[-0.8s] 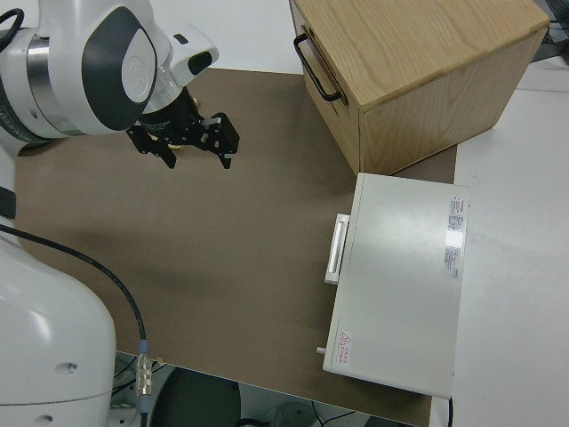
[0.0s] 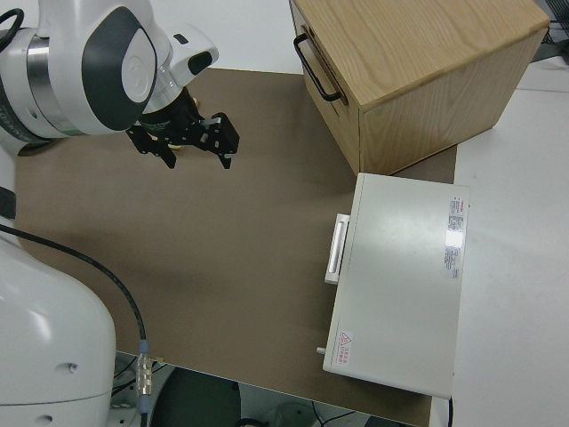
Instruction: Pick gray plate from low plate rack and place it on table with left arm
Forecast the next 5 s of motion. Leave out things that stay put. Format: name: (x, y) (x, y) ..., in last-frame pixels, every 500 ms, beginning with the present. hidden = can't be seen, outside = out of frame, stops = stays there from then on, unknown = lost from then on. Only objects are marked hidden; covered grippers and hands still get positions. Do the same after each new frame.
gray plate: hidden hidden hidden hidden hidden hidden hidden (19, 197) (26, 206) (36, 217) (43, 221)

